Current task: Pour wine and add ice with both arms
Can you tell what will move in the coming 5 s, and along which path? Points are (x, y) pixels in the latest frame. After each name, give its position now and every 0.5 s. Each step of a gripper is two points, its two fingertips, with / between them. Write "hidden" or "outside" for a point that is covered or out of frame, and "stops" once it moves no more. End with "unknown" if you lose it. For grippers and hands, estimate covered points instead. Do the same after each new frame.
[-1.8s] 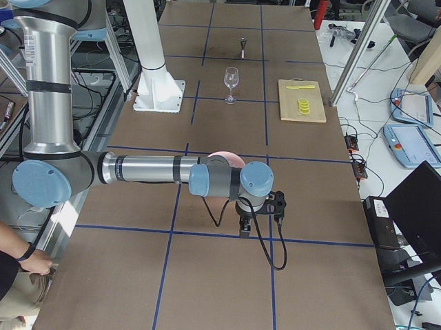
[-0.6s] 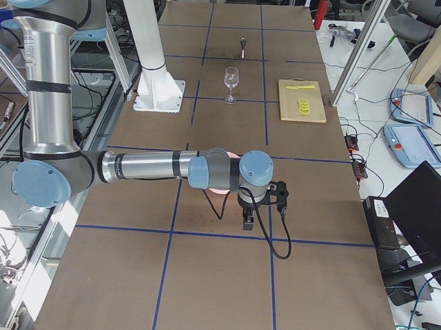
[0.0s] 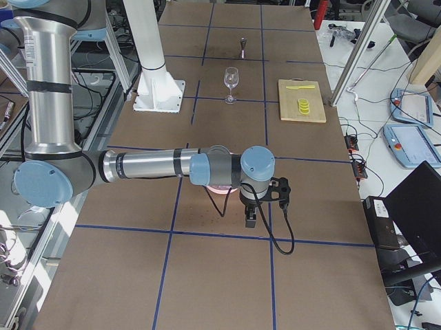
robot's left gripper: outside (240, 11)/(239, 15) (231, 23)/(232, 29) (228, 31)/(228, 37) (232, 38)/(233, 46) (235, 44)/(235, 52) (237, 44)/(238, 52) (240, 44)/(242, 52) (243, 44)/(244, 52) stops
robot's right gripper: (249, 197)/(249, 222) (253, 193)/(251, 217) (254, 189)/(252, 213) (256, 185)/(254, 209) (257, 179)/(255, 203) (257, 176)/(255, 200) (257, 172)/(256, 196) (257, 159)/(254, 181) (256, 156)/(253, 178) stops

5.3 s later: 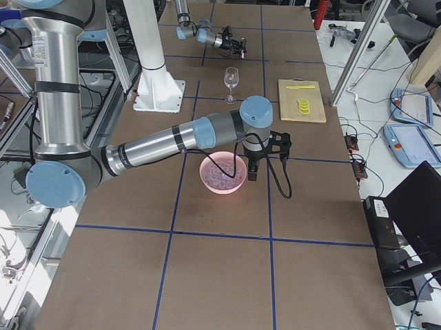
steel jigger: (243, 48) (246, 44) (249, 40) (251, 38) (254, 35) (254, 33) (251, 32) (245, 37) (239, 42) (234, 48) (232, 51)
robot's left gripper: (245, 49)/(246, 52) (247, 48)/(247, 50) (252, 42)/(252, 43) (254, 38)/(254, 40) (258, 36)/(257, 38) (258, 33)/(257, 35) (255, 33)/(254, 35) (253, 39)/(252, 41) (244, 46)/(243, 49) (239, 49)/(237, 52) (237, 54)/(236, 57)
robot's right gripper: (255, 155)/(253, 177) (256, 154)/(253, 176) (256, 153)/(253, 175) (254, 148)/(253, 168) (252, 143)/(251, 163) (250, 140)/(250, 160) stops

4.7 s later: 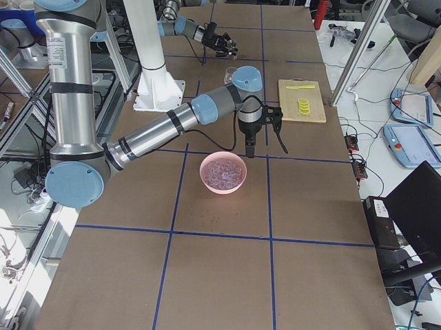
steel jigger: (232, 50) (232, 51) (233, 52) (233, 52) (234, 52) (234, 53) (235, 53) (235, 54) (236, 54) (238, 50) (240, 46)
robot's left gripper: (238, 51)/(236, 54) (238, 54)/(236, 58) (238, 54)/(236, 57) (238, 53)/(237, 57) (239, 53)/(237, 56) (239, 53)/(238, 56) (240, 53)/(239, 57) (241, 54)/(240, 57) (241, 53)/(240, 56) (244, 49)/(243, 53) (247, 45)/(246, 48)

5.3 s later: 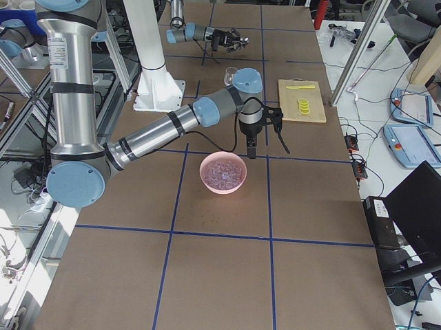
steel jigger: (241, 43) (240, 41) (239, 39) (238, 37) stops
clear ice cube: (227, 179) (227, 179) (227, 179) (227, 179) (227, 179) (227, 179) (227, 179) (227, 179) (227, 178) (228, 171) (231, 160)
robot's left gripper: (246, 42)/(245, 46) (245, 39)/(244, 42) (243, 42)/(242, 45) (242, 36)/(241, 39) (242, 31)/(241, 34) stops
robot's right gripper: (253, 139)/(253, 158) (252, 140)/(252, 159) (250, 143)/(250, 161) (243, 151)/(243, 169) (231, 159)/(232, 176) (225, 164)/(227, 179) (225, 168)/(226, 182) (225, 171)/(226, 182) (225, 174)/(226, 179) (227, 168)/(227, 173) (230, 159)/(231, 163)

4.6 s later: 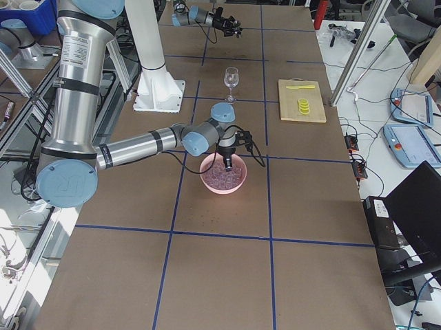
steel jigger: (238, 32) (238, 36) (238, 40) (238, 43) (238, 45) (237, 47) stops
clear ice cube: (229, 169) (231, 158) (234, 147) (235, 139) (236, 135) (236, 132) (236, 131) (236, 130) (236, 116) (235, 101) (234, 87)
robot's left gripper: (242, 30)/(241, 33) (241, 34)/(241, 36) (241, 40)/(241, 43) (242, 45)/(241, 47) (241, 47)/(241, 48) (241, 48)/(240, 50) (240, 49)/(240, 51) (240, 46)/(238, 53) (238, 46)/(235, 53) (234, 47)/(231, 54) (228, 44)/(224, 50)
robot's right gripper: (227, 166)/(228, 171) (231, 157)/(232, 162) (235, 143)/(236, 148) (236, 134)/(237, 140) (238, 129)/(238, 134) (239, 127)/(239, 132) (239, 126)/(239, 131) (239, 126)/(239, 131) (240, 119)/(240, 124) (241, 96)/(240, 101) (237, 76)/(237, 81)

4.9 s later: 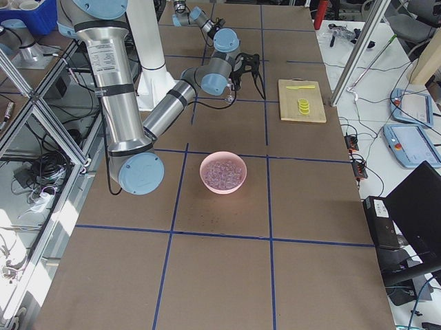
clear ice cube: (235, 89) (231, 79) (227, 69) (229, 70) (230, 71) (231, 71) (231, 81) stops
robot's left gripper: (230, 46)/(226, 52) (223, 41)/(218, 46) (217, 40)/(213, 45) (216, 37)/(212, 42) (215, 34)/(211, 39) (215, 28)/(212, 34) (228, 17)/(225, 24) (248, 5)/(244, 13) outside/(260, 7) outside/(264, 2) outside
robot's right gripper: (238, 81)/(238, 86) (233, 67)/(233, 72) (229, 64)/(228, 69) (231, 64)/(231, 69) (232, 65)/(232, 69) (234, 59)/(233, 72) (238, 57)/(237, 72) (250, 67)/(251, 81) (264, 97)/(268, 111) (273, 134)/(282, 149) (275, 174)/(285, 193)

